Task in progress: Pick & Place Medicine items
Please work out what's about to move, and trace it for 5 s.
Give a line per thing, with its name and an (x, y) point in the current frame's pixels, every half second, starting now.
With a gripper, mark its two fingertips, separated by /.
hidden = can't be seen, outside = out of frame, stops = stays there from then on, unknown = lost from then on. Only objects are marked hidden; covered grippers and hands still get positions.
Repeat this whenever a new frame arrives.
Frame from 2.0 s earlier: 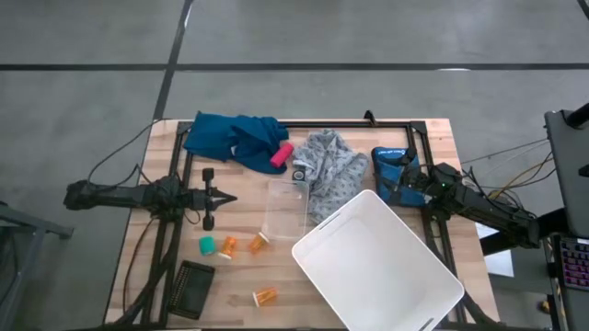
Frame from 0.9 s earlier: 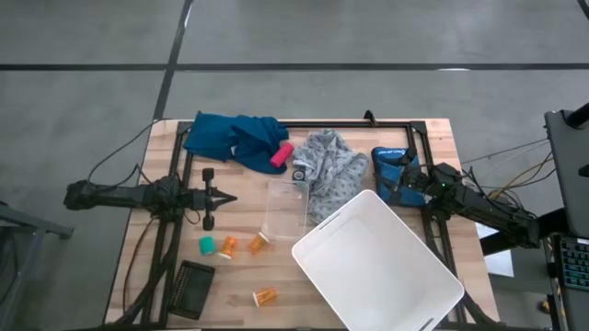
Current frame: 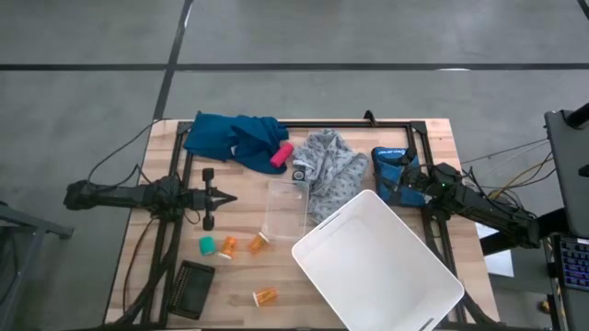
robot's left gripper: (237, 199)/(237, 199) (237, 199)/(237, 199) (237, 199)/(237, 199) (237, 199)/(237, 199) (235, 188)/(235, 188) (247, 167)/(247, 167) (267, 157)/(269, 161) (273, 146)/(283, 160) (276, 149)/(287, 161) stops

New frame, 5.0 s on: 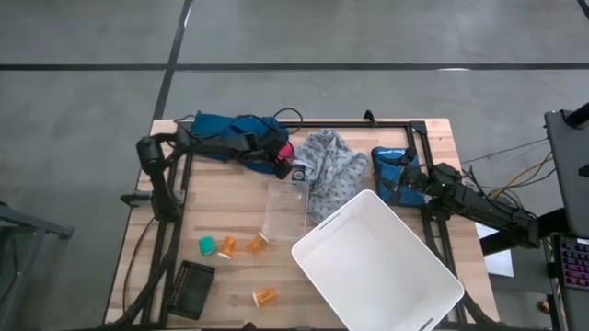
pink bandage roll: (282, 154) (282, 154) (282, 154) (282, 154) (282, 154) (281, 151) (278, 147) (271, 149) (274, 167) (282, 188) (288, 198)
robot's left gripper: (274, 152)/(285, 164) (274, 155)/(284, 166) (276, 156)/(284, 164) (279, 158)/(284, 163) (280, 157)/(284, 162) (278, 153)/(283, 158) (272, 151)/(276, 157) (265, 153)/(270, 159) (269, 165)/(272, 173) (278, 187)/(278, 196) (284, 196)/(283, 204)

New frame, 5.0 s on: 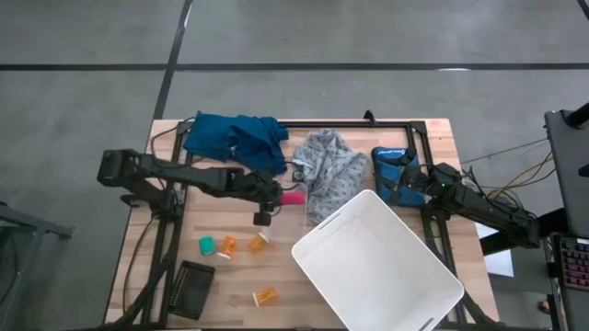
robot's left gripper: (284, 196)/(283, 204) (281, 195)/(281, 204) (281, 193)/(281, 205) (281, 192)/(281, 206) (277, 183)/(280, 196) (250, 188)/(258, 198) (224, 215)/(236, 218) (201, 249)/(216, 248) (199, 250)/(214, 246) (198, 248)/(214, 243) (196, 249)/(216, 242)

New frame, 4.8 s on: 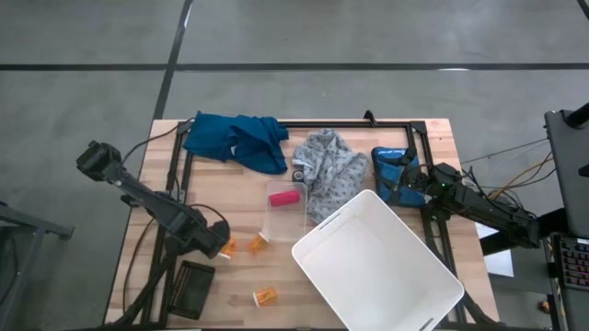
robot's left gripper: (196, 248)/(216, 242) (196, 247)/(215, 241) (201, 251)/(220, 244) (202, 251)/(216, 246) (205, 251)/(216, 247) (211, 243)/(221, 239) (228, 212)/(237, 212) (251, 191)/(258, 197) (271, 194)/(275, 205) (280, 198)/(283, 210) (280, 204)/(281, 215)

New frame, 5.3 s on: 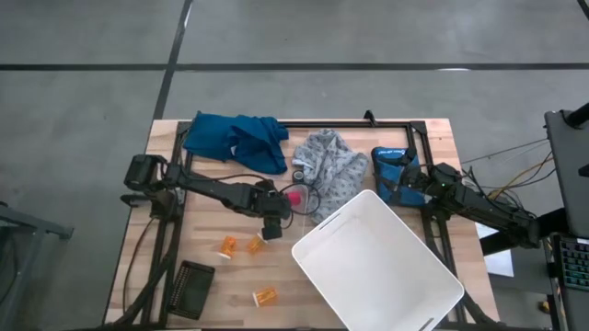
robot's left gripper: (277, 205)/(279, 216) (277, 202)/(280, 217) (280, 200)/(282, 216) (277, 190)/(282, 205) (263, 178)/(269, 193) (250, 163)/(259, 177) (256, 147)/(264, 161) (271, 146)/(277, 162) (278, 150)/(282, 165) (283, 158)/(284, 173) (287, 161)/(288, 175)

